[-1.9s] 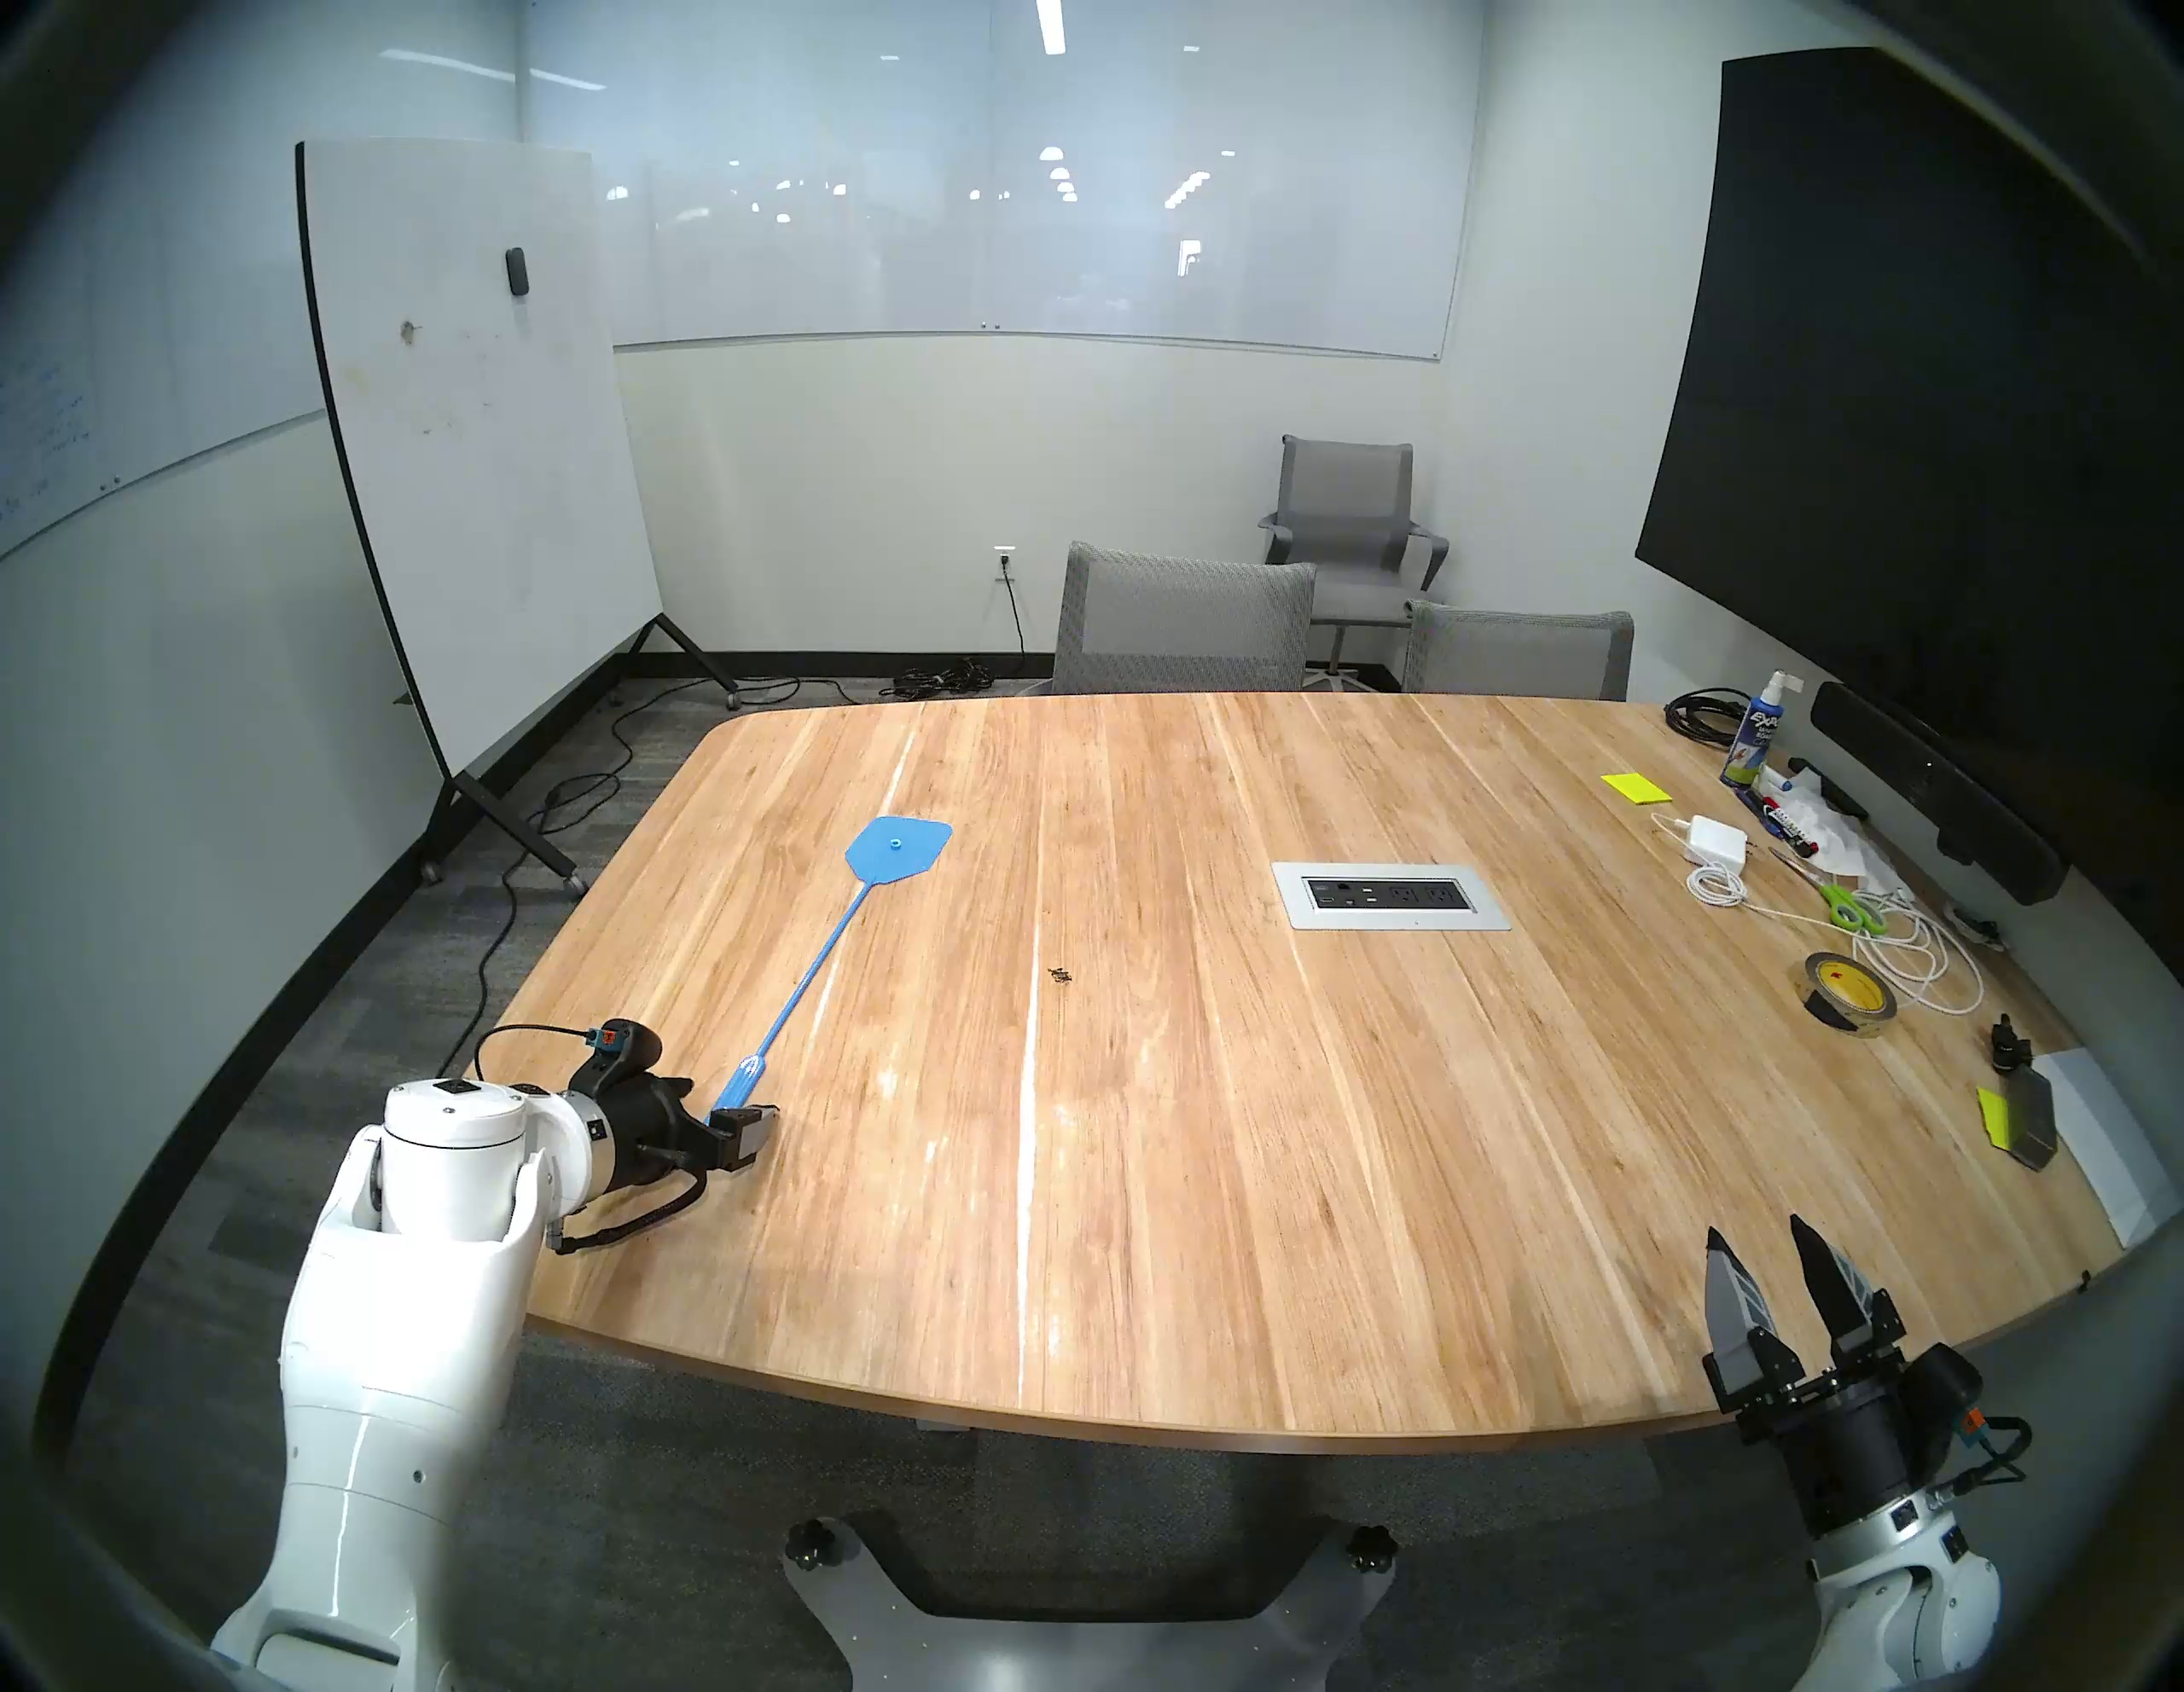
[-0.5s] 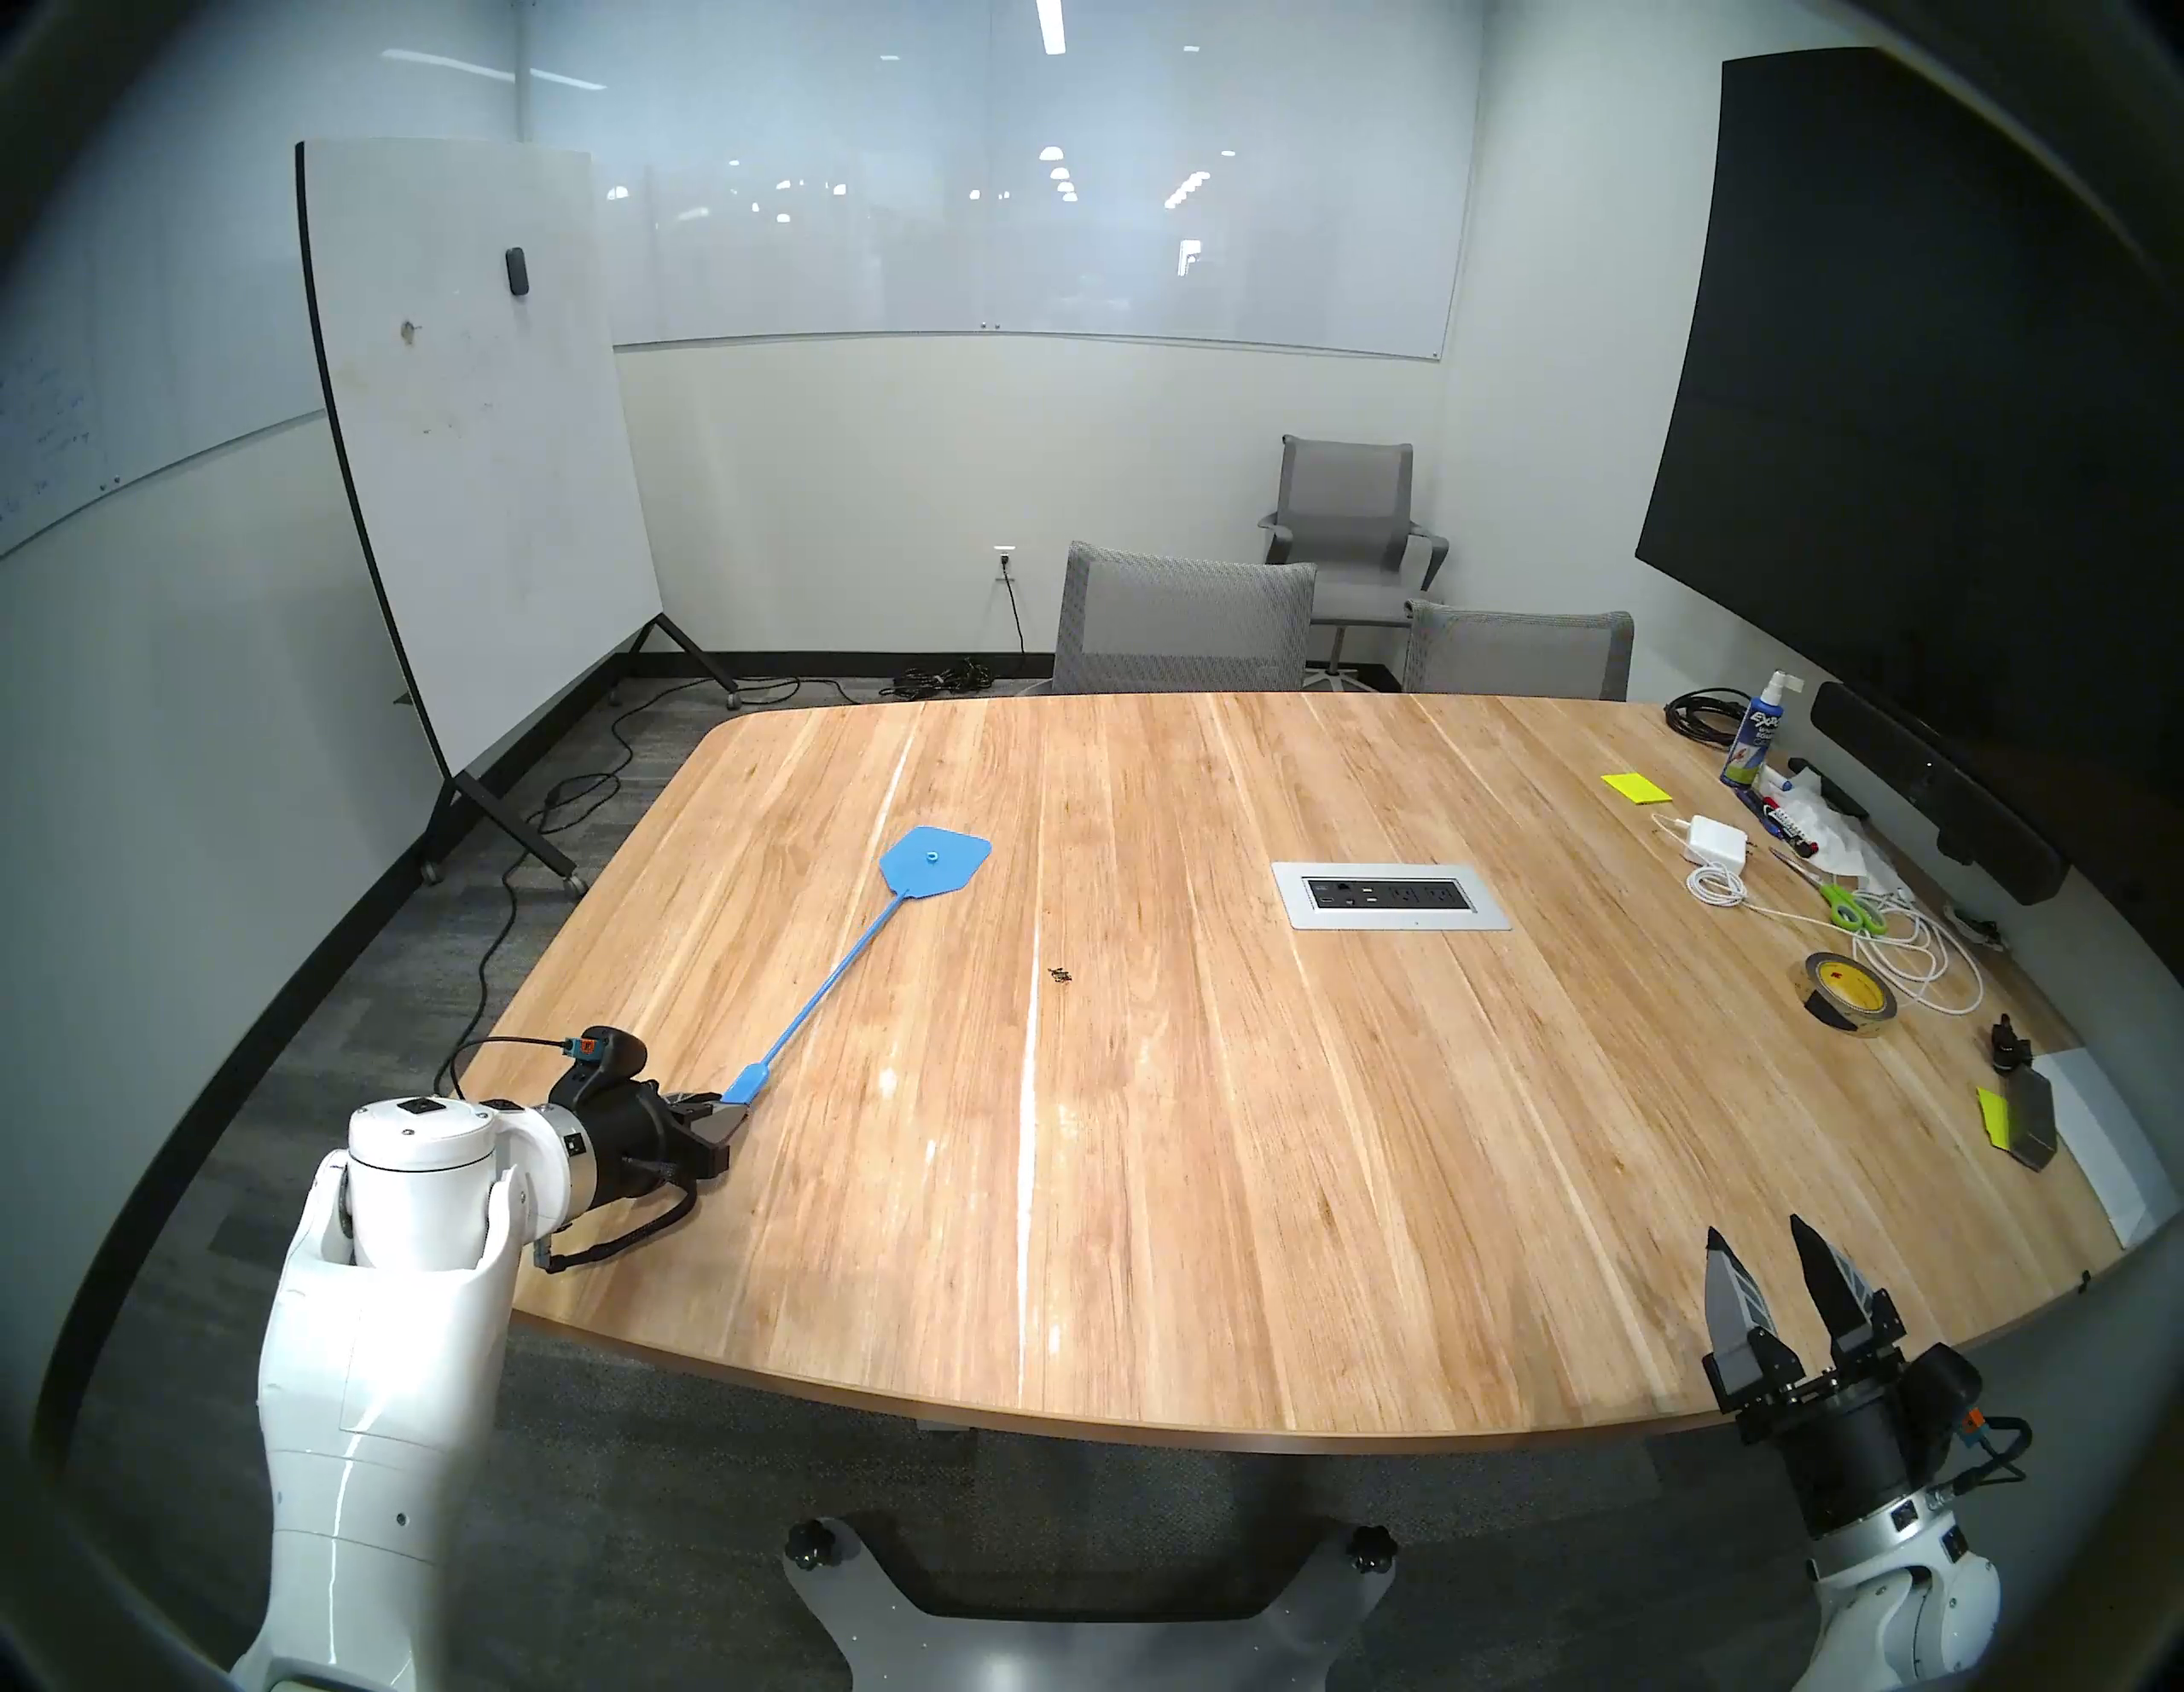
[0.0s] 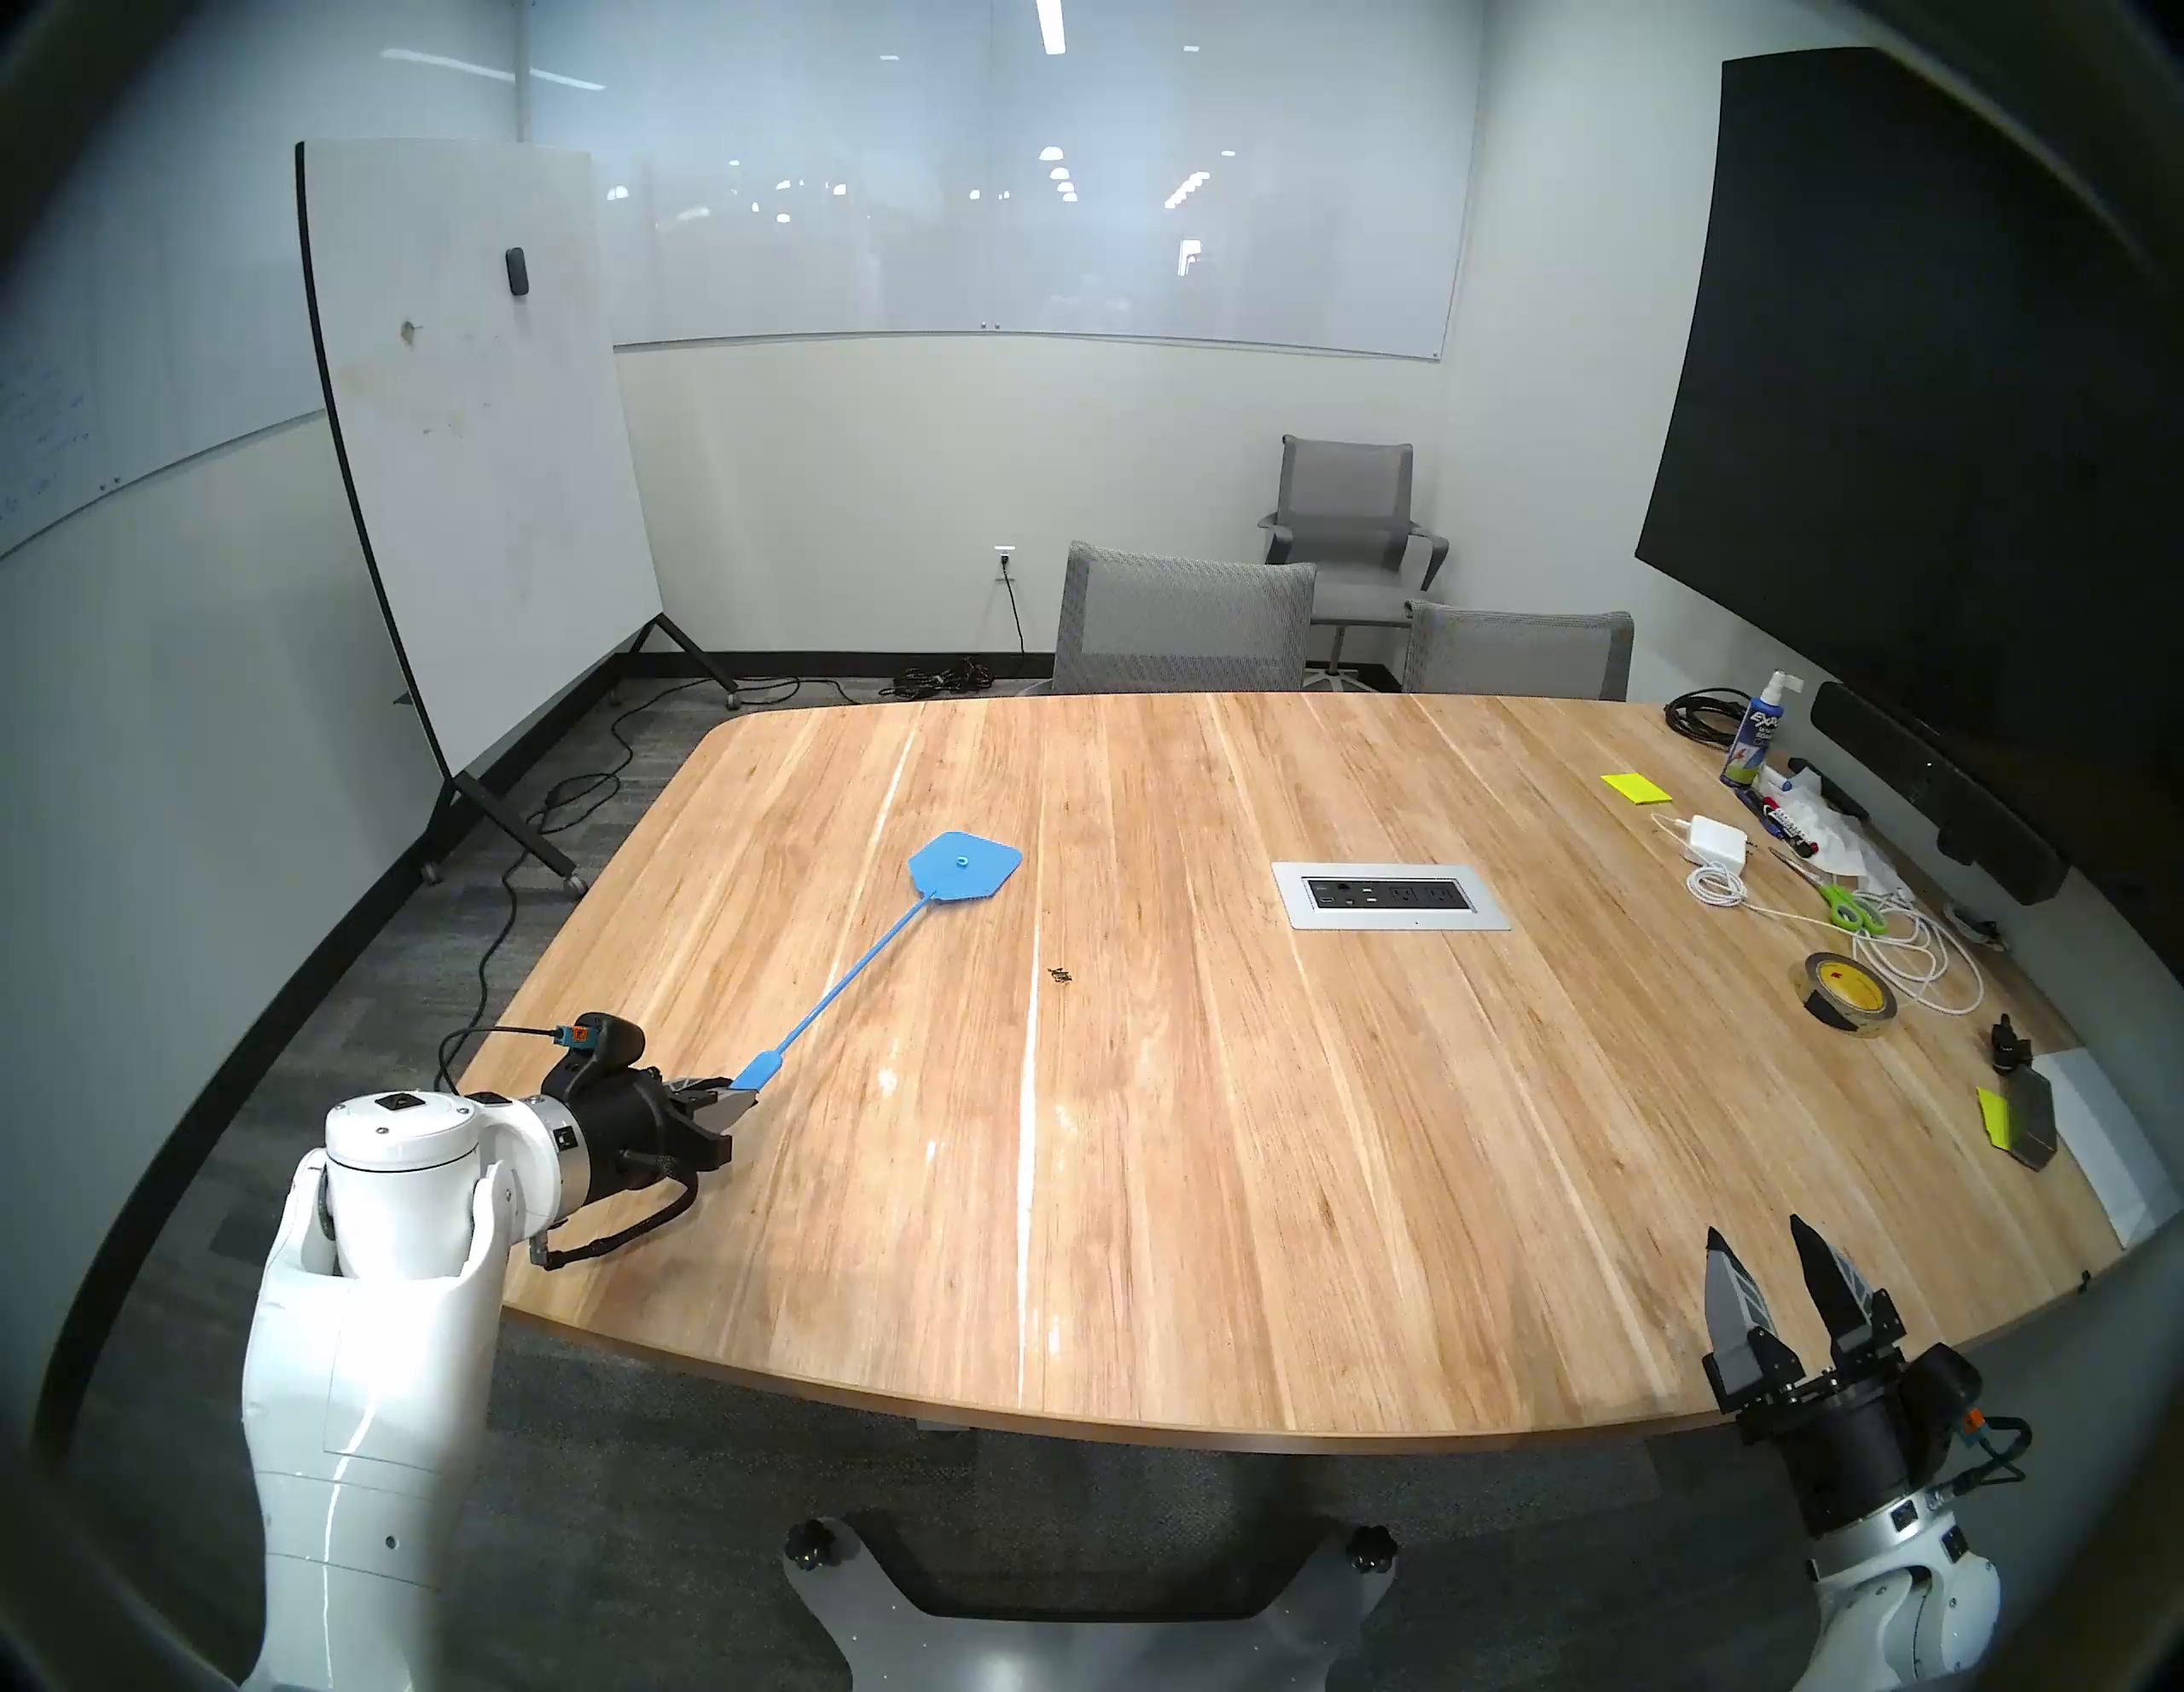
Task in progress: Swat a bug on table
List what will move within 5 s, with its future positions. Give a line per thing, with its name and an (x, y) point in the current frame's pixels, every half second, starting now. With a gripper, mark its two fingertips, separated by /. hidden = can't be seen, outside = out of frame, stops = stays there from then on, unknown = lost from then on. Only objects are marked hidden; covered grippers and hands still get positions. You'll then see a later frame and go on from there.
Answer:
blue fly swatter: (860, 965) (867, 965) (881, 980) (885, 986) (886, 991) (887, 995) (887, 996) (887, 996) (891, 997) (899, 999) (919, 1001)
left gripper: (758, 1092)/(744, 1081) (761, 1088)/(747, 1075) (761, 1074)/(753, 1063) (767, 1092)/(740, 1079) (775, 1118)/(721, 1102) (783, 1144)/(703, 1125) (797, 1171)/(711, 1141) (800, 1174)/(716, 1143) (814, 1173)/(732, 1148) (844, 1182)/(762, 1161) (885, 1191)/(805, 1169)

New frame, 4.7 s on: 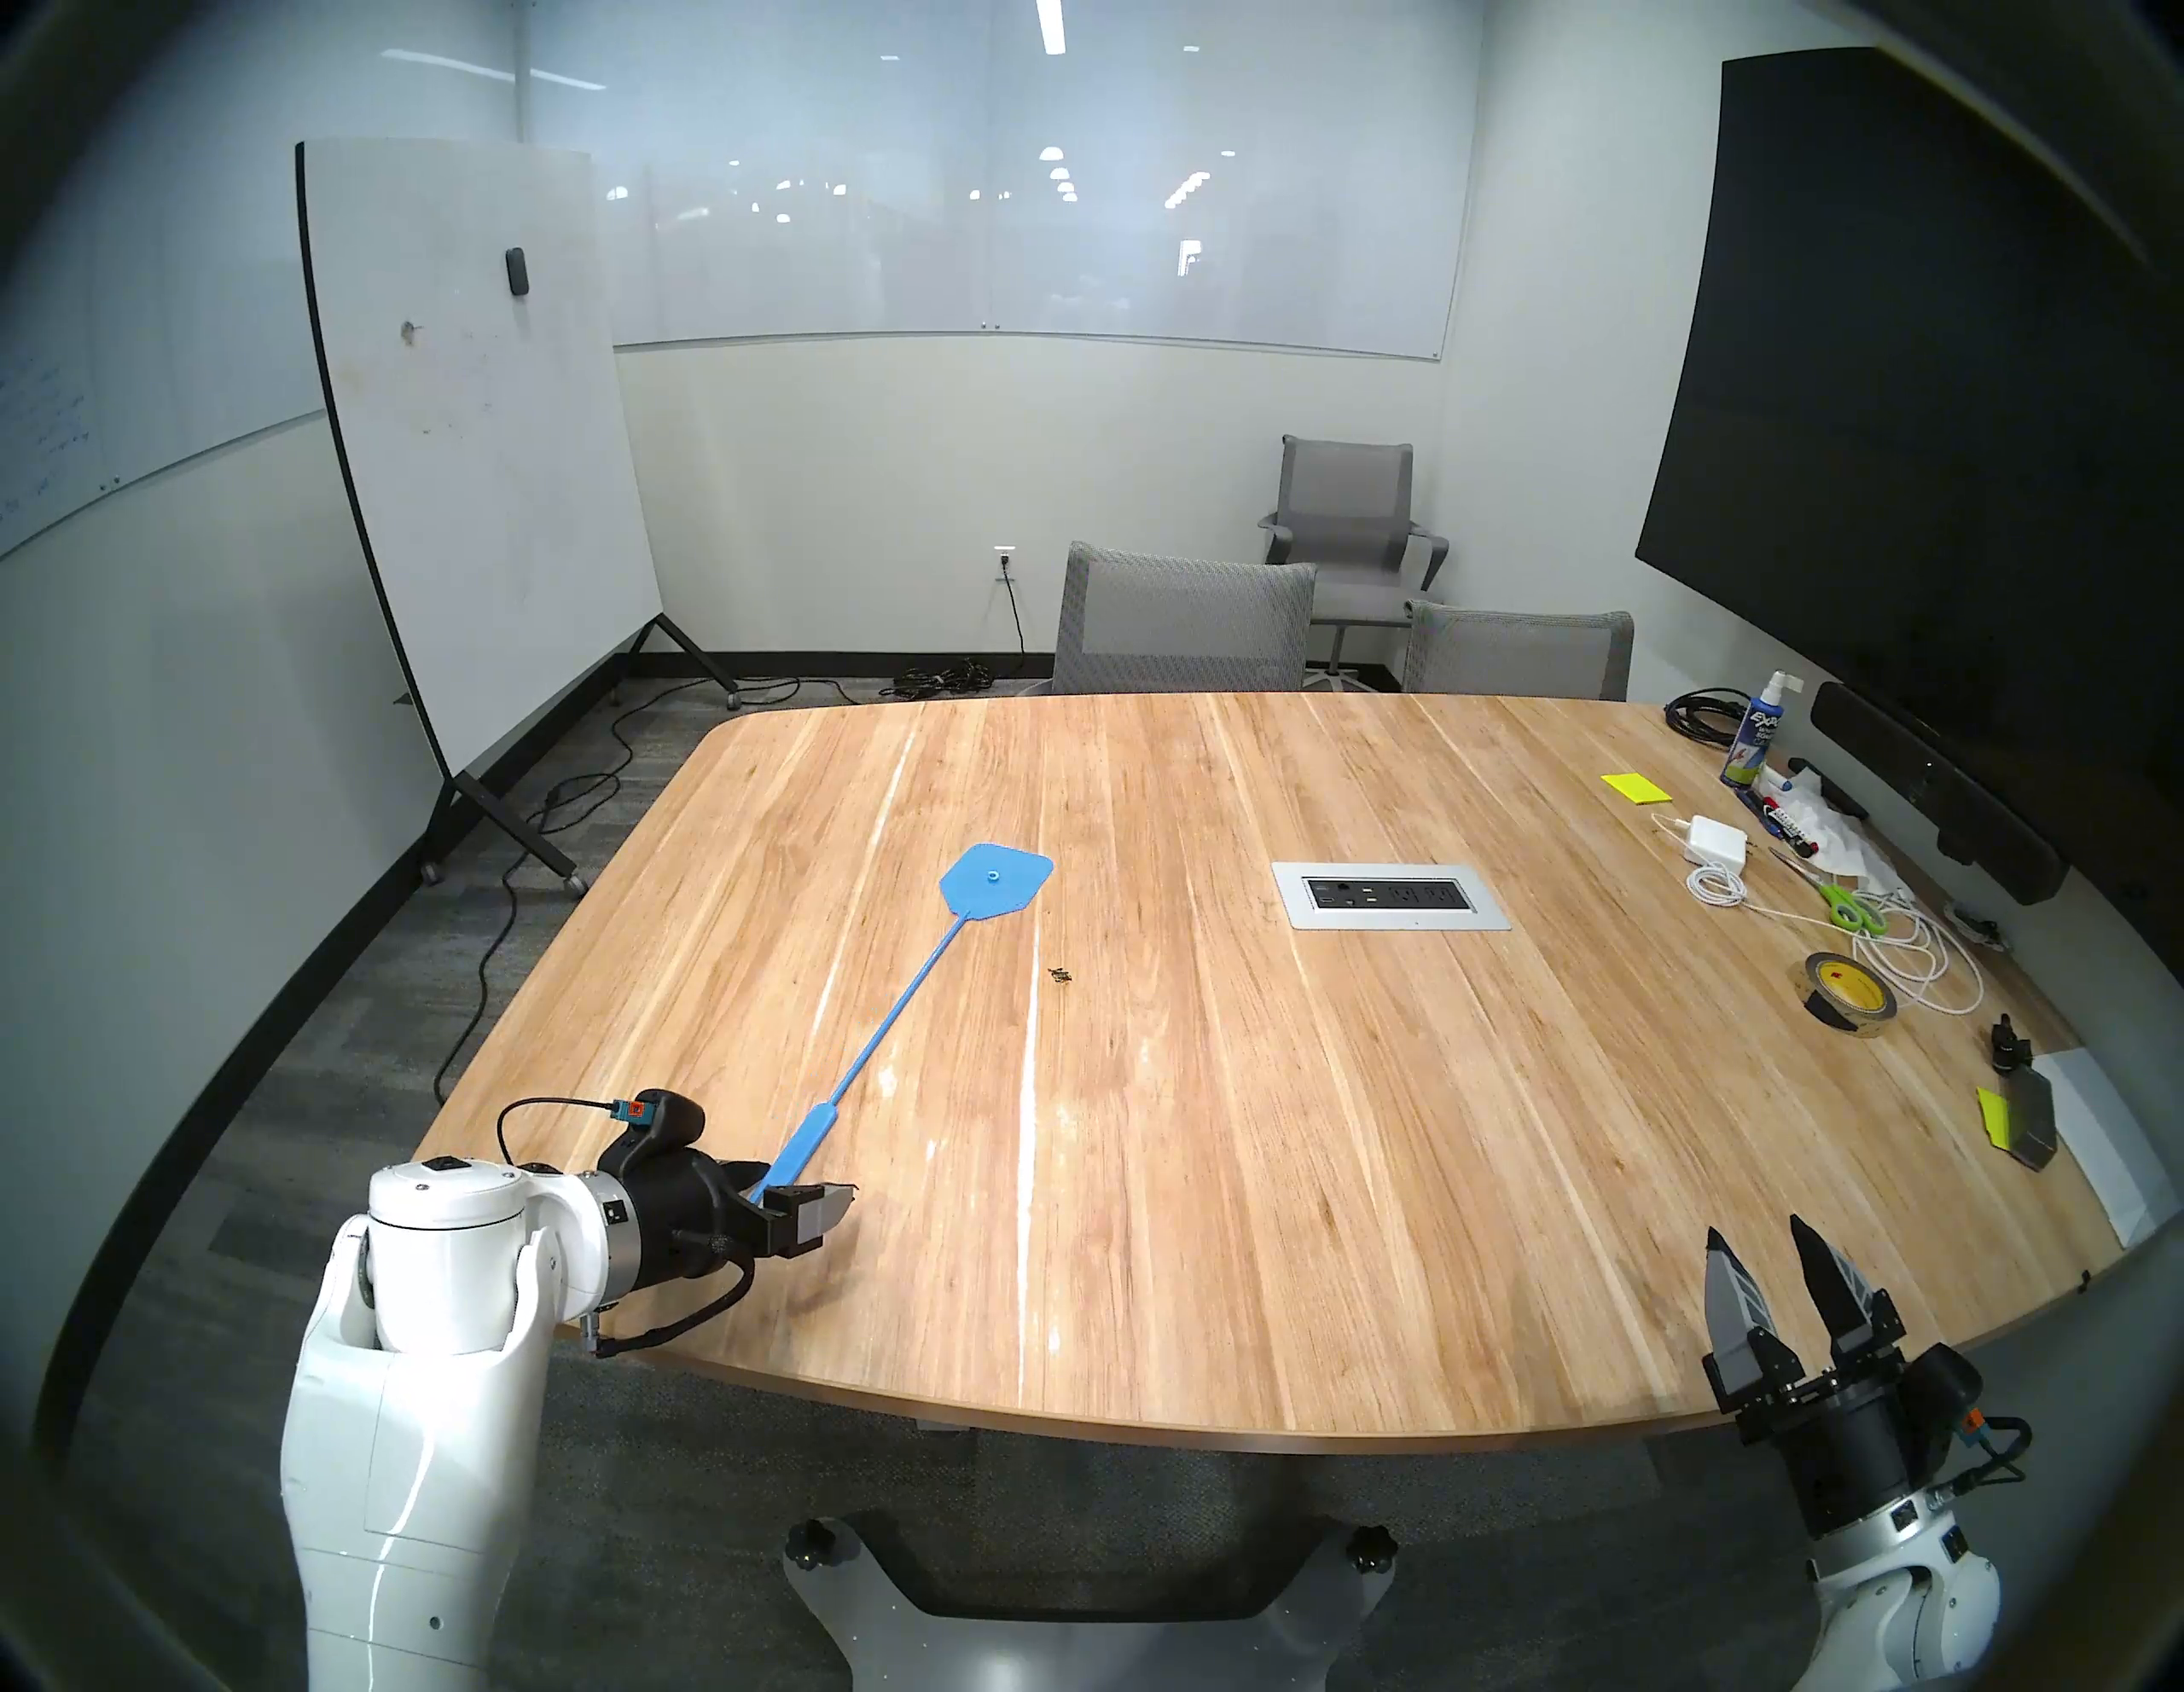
blue fly swatter: (904, 999) (928, 1003) (962, 1003) (993, 1006) (1023, 1006) (1051, 1006) stops
left gripper: (857, 1187)/(775, 1167) (904, 1194)/(826, 1170) (983, 1201)/(901, 1180) (1051, 1211)/(969, 1184) (1129, 1207)/(1045, 1182) (1200, 1203)/(1114, 1180) (1226, 1197)/(1140, 1176) (1181, 1194)/(1092, 1173) (942, 1150)/(847, 1137) (715, 1093)/(616, 1090) (550, 1000)/(450, 1010)

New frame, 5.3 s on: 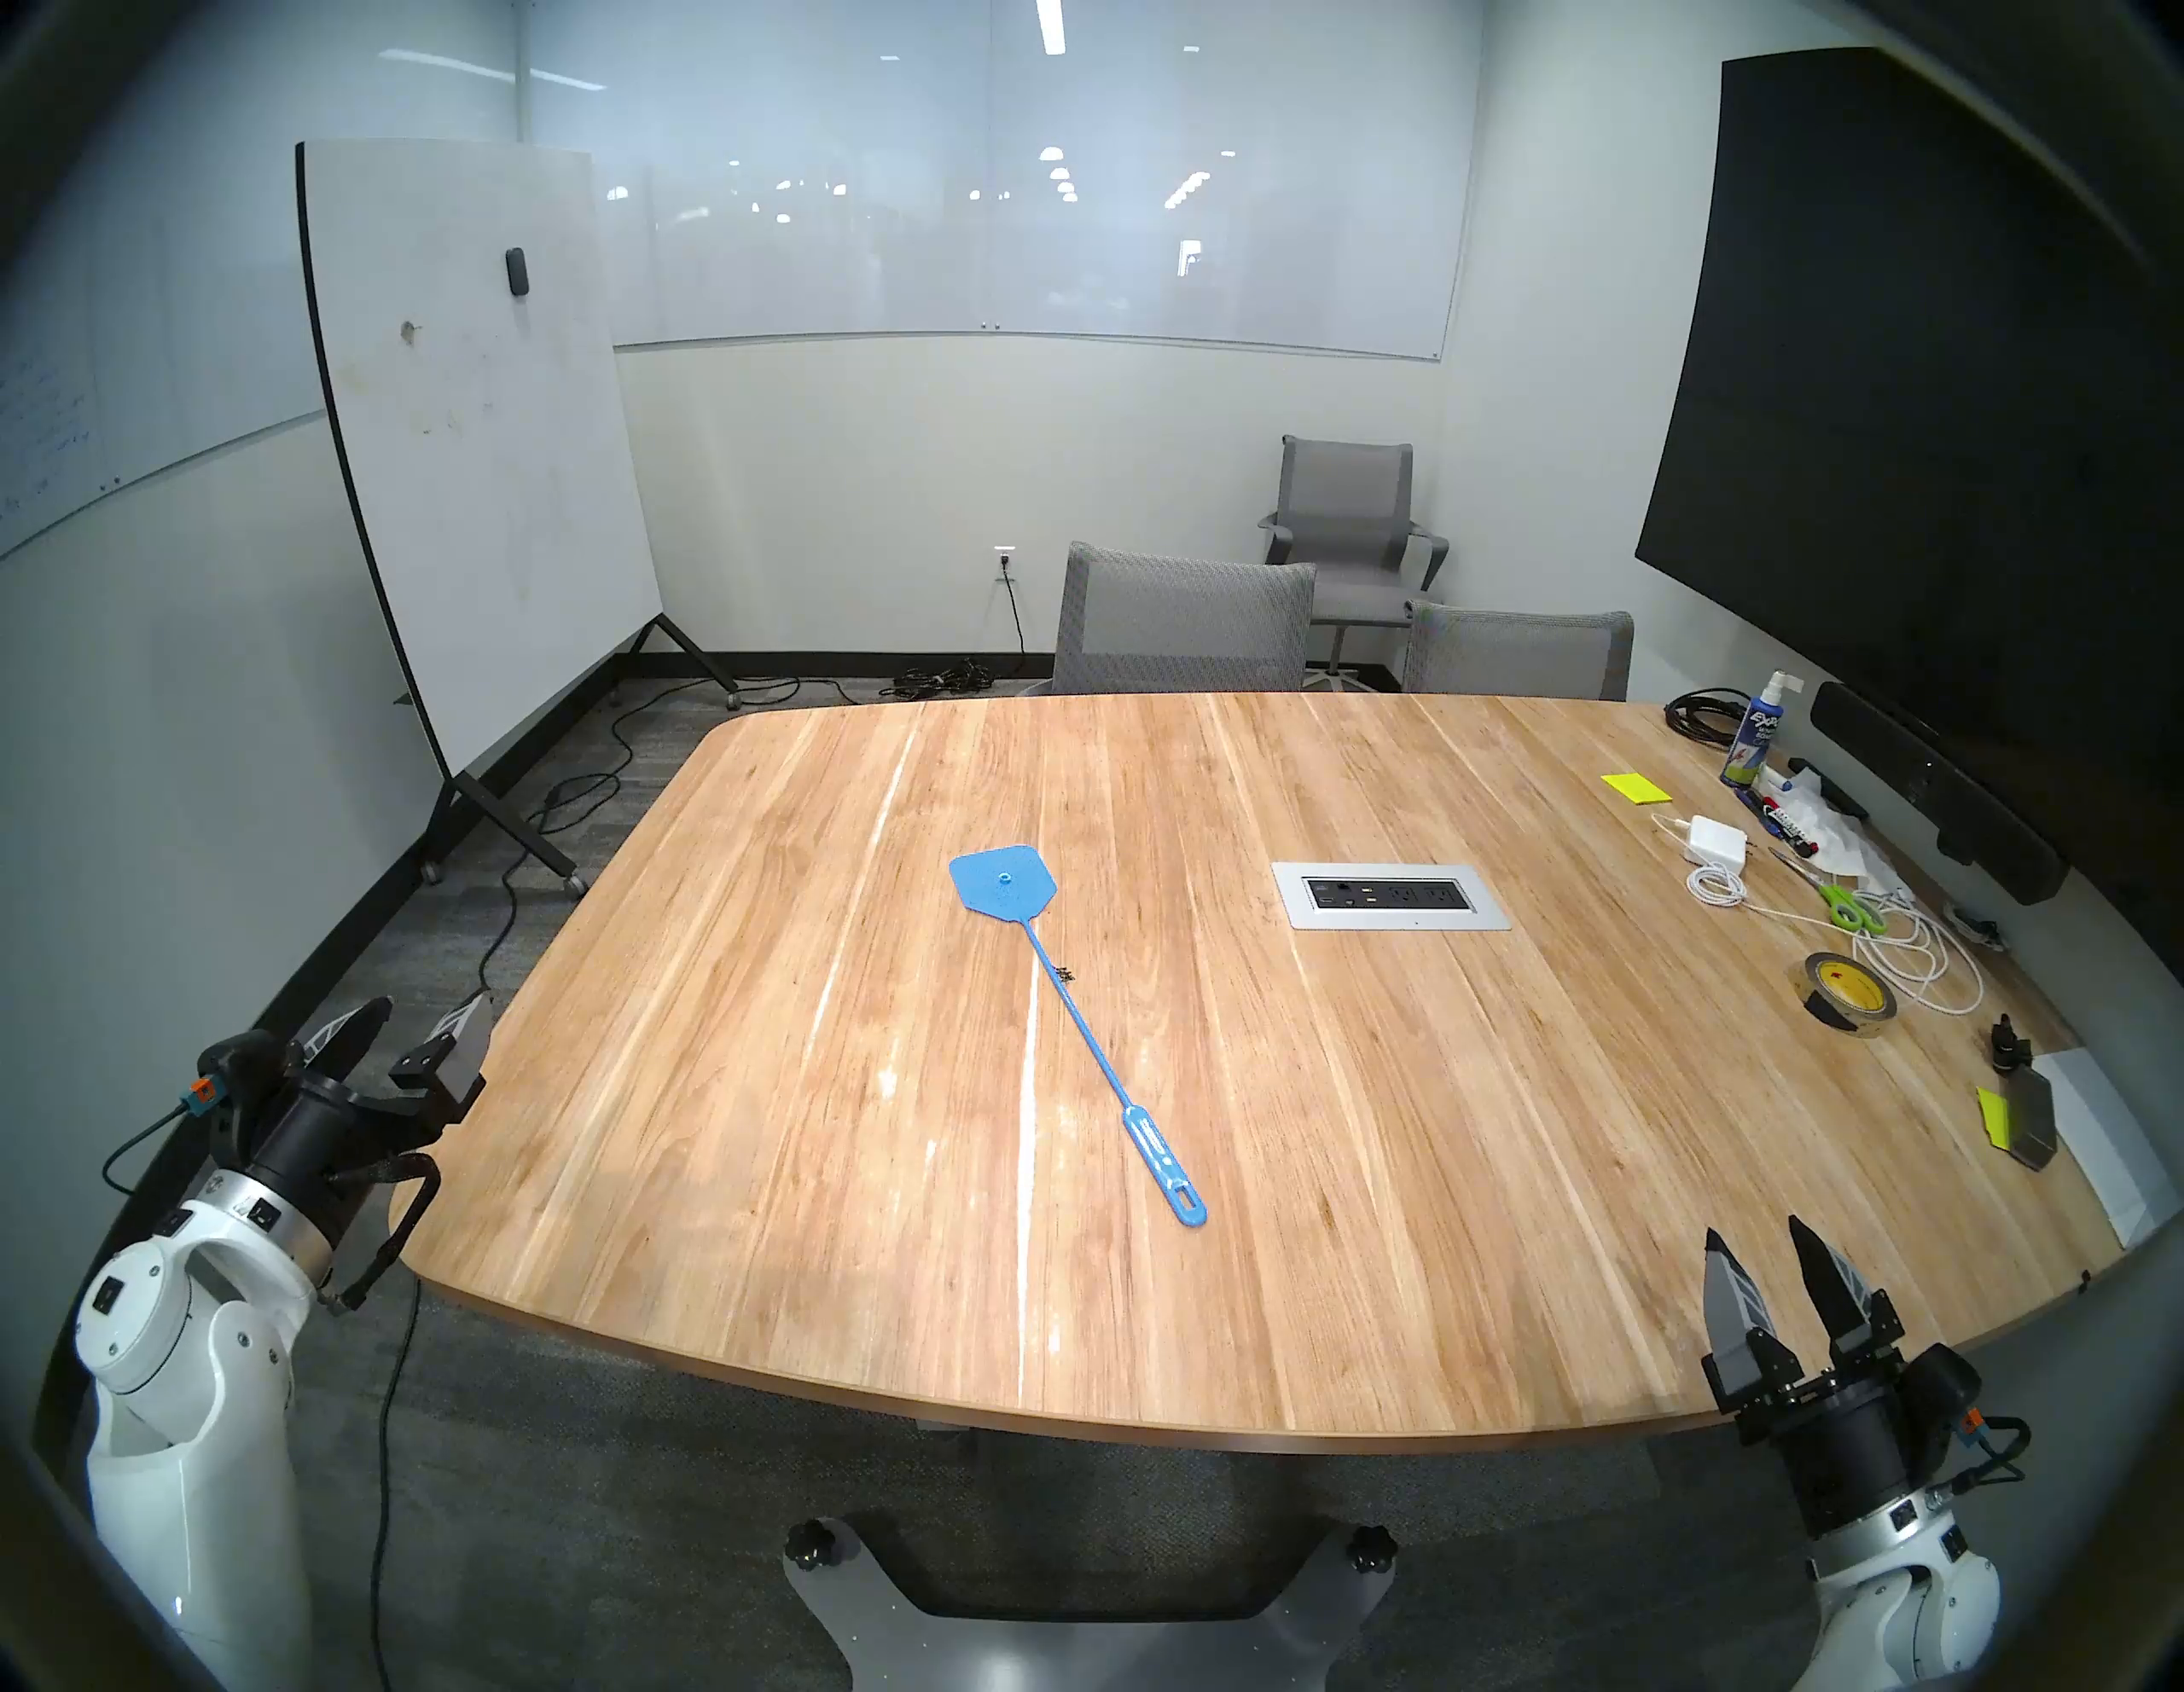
right gripper: (1706, 1228)/(1788, 1218) (1696, 1201)/(1778, 1187) (1577, 1160)/(1665, 1139) (1577, 1163)/(1665, 1131) (1515, 1184)/(1604, 1133) (1471, 1184)/(1560, 1133) (1349, 1172)/(1444, 1118) (1246, 1178)/(1344, 1124) (1178, 1192)/(1275, 1137) (1143, 1195)/(1235, 1140) (1124, 1201)/(1213, 1146)

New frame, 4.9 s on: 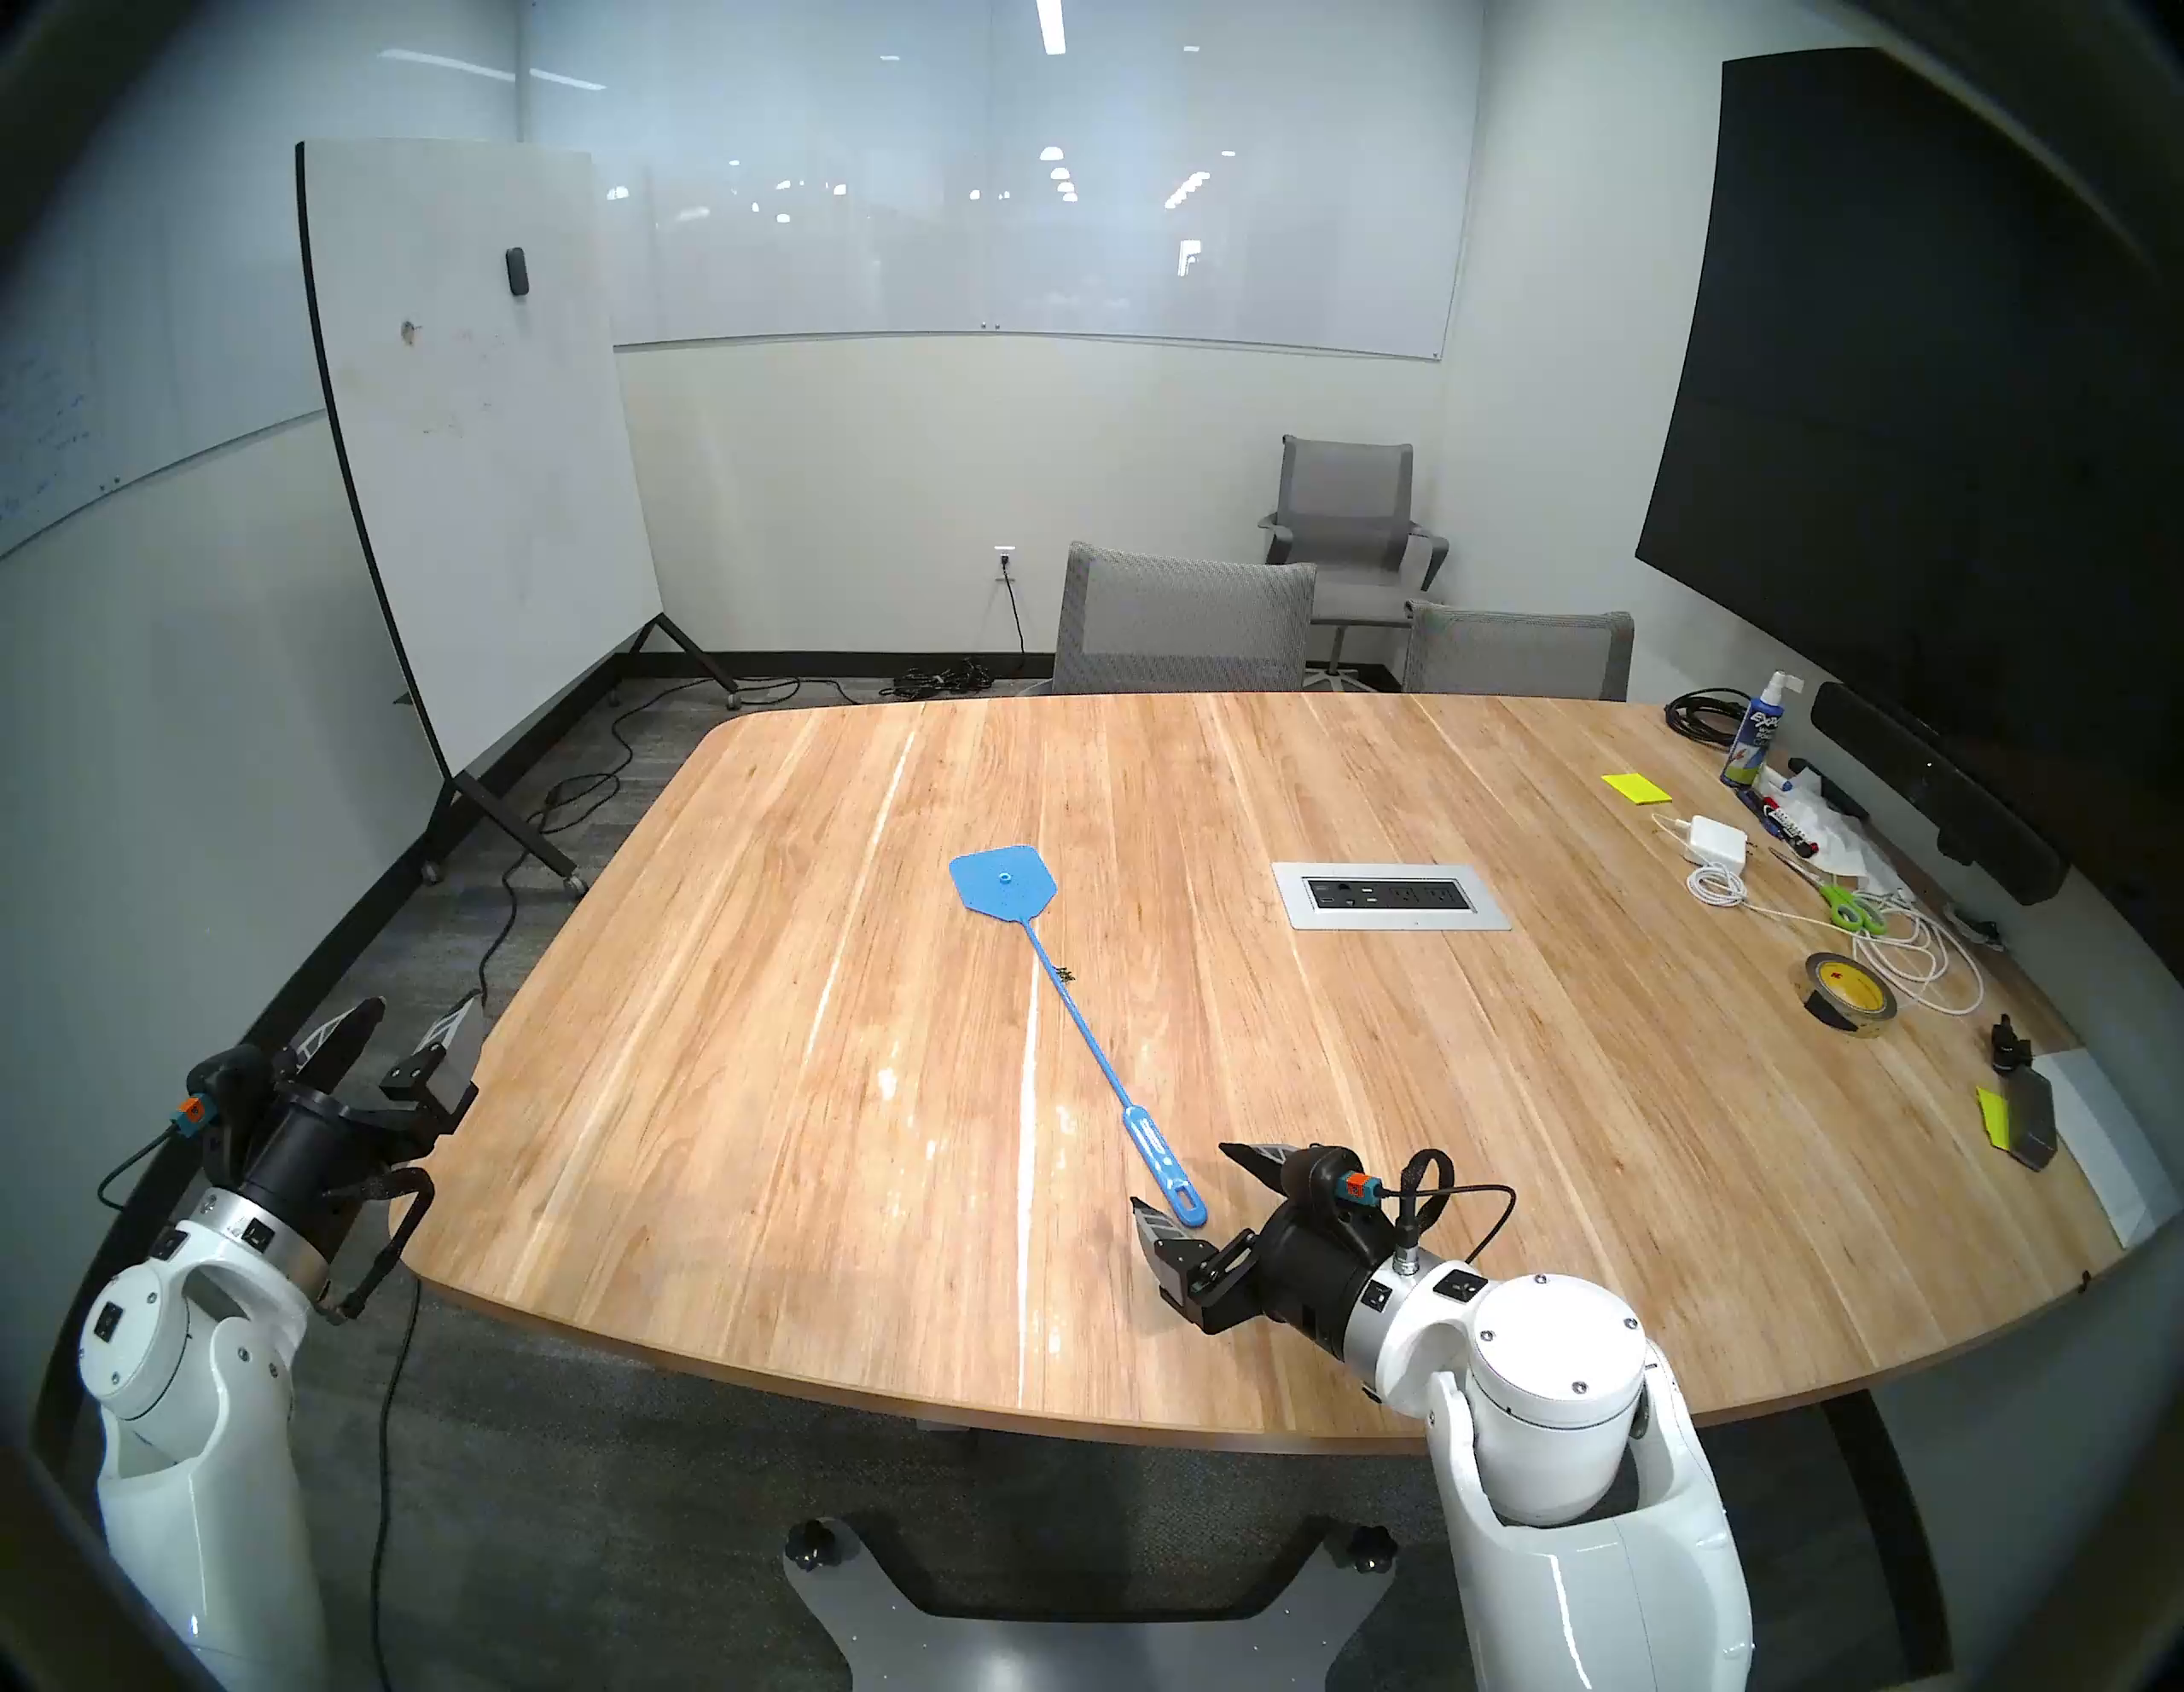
blue fly swatter: (1068, 1006) (1068, 1006) (1068, 1006) (1068, 1006) (1080, 1007) (1108, 1008) (1136, 1010) (1184, 1022) (1231, 1033) (1259, 1040) (1259, 1040)
small dark bug: (1065, 976) (1065, 976) (1065, 976) (1065, 976) (1073, 974) (1095, 970) (1116, 965) (1130, 968) (1145, 971) stops
right gripper: (1130, 1197)/(1218, 1143) (1113, 1199)/(1200, 1149) (1113, 1183)/(1196, 1136) (1113, 1180)/(1196, 1128) (1133, 1183)/(1207, 1137) (1184, 1180)/(1230, 1147) (1235, 1177)/(1252, 1156) (1287, 1187)/(1311, 1172) (1338, 1198)/(1371, 1188) (1373, 1206)/(1417, 1193) (1383, 1209)/(1443, 1183)

